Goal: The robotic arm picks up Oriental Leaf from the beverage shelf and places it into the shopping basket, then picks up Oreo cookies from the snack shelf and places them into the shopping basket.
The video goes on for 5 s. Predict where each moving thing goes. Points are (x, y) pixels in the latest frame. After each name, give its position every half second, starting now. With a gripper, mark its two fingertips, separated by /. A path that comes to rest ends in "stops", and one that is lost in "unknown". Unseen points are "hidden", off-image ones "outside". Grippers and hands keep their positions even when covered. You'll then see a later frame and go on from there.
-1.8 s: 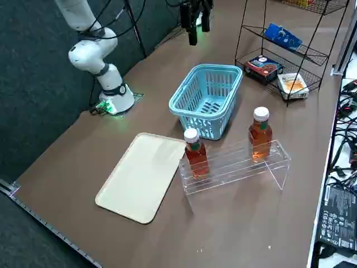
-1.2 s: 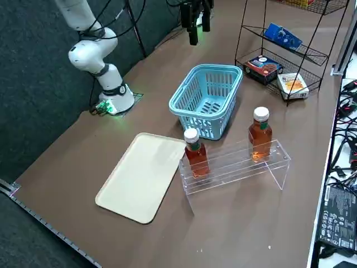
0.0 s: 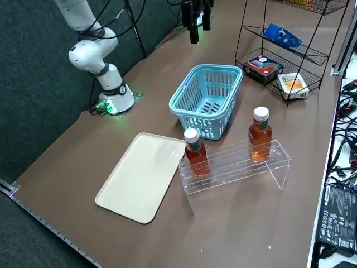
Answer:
gripper: (194, 43)/(207, 30) (194, 44)/(206, 31) (183, 58)/(193, 43) (176, 79)/(182, 62) (173, 103)/(175, 84) (182, 116)/(181, 96) (190, 131)/(189, 110) (195, 141)/(192, 120) (196, 148)/(193, 126) (195, 155)/(193, 133) (196, 156)/(194, 135)

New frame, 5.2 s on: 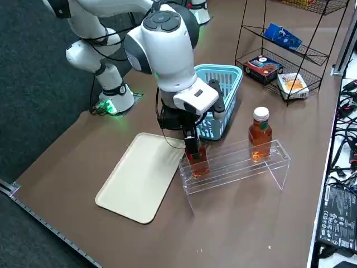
amber tea bottle with white cap: (196, 155) (196, 155) (193, 142) (189, 124) (187, 100) (190, 70) (192, 57) (196, 71) (200, 88) (204, 105) (204, 106)
gripper: (196, 156)/(194, 135) (196, 152)/(194, 140) (197, 151)/(195, 138) (190, 128)/(188, 116) (185, 91)/(184, 81) (188, 61)/(190, 51) (189, 47)/(195, 39) (194, 64)/(200, 56) (198, 83)/(203, 75) (202, 98)/(207, 90) (203, 105)/(208, 97)

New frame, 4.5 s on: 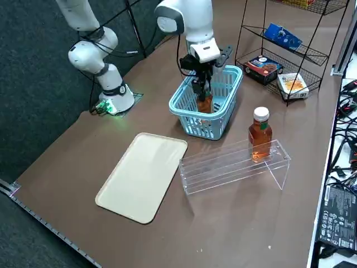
gripper: (202, 98)/(207, 90) (203, 105)/(208, 97) (203, 107)/(210, 95) (204, 90)/(212, 76) (198, 65)/(208, 52) (202, 49)/(210, 36) (218, 37)/(219, 22) (238, 28)/(231, 15) (251, 23)/(237, 13) (255, 25)/(239, 16) (257, 34)/(242, 24)

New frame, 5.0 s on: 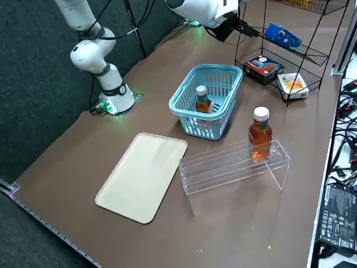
gripper: (257, 34)/(242, 24) (259, 37)/(245, 28) (260, 41)/(246, 32) (267, 36)/(253, 28) (276, 37)/(261, 29) (279, 33)/(264, 25) (280, 32)/(265, 25) (282, 32)/(267, 25) (284, 34)/(269, 26) (287, 36)/(271, 28) (288, 37)/(272, 29)

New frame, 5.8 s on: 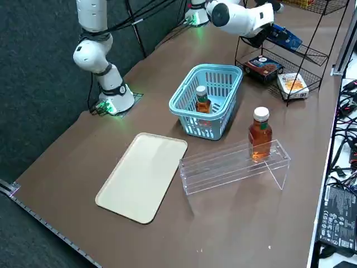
blue Oreo cookie box: (283, 37) (284, 35) (285, 34) (288, 28) (290, 21) (277, 21) (264, 23) (251, 29) (237, 33) (221, 35) (207, 36)
gripper: (287, 36)/(274, 30) (287, 35)/(276, 30) (289, 33)/(278, 28) (292, 23)/(281, 18) (293, 19)/(282, 14) (282, 16)/(272, 12) (267, 18)/(257, 14) (255, 23)/(245, 20) (237, 31)/(226, 27) (219, 37)/(207, 32) (210, 32)/(200, 24)

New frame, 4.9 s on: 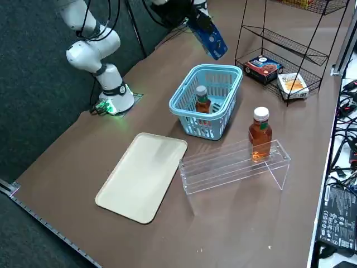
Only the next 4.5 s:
blue Oreo cookie box: (208, 37) (204, 31) (200, 26) (202, 36) (204, 50) (207, 64) (208, 75) (210, 85) (211, 94) (211, 97)
gripper: (211, 33)/(201, 25) (204, 21)/(198, 12) (201, 14)/(200, 7) (200, 23)/(203, 17) (202, 40)/(207, 33) (206, 58)/(211, 51) (209, 73)/(213, 65) (212, 85)/(217, 77) (212, 91)/(216, 84) (211, 94)/(216, 86)

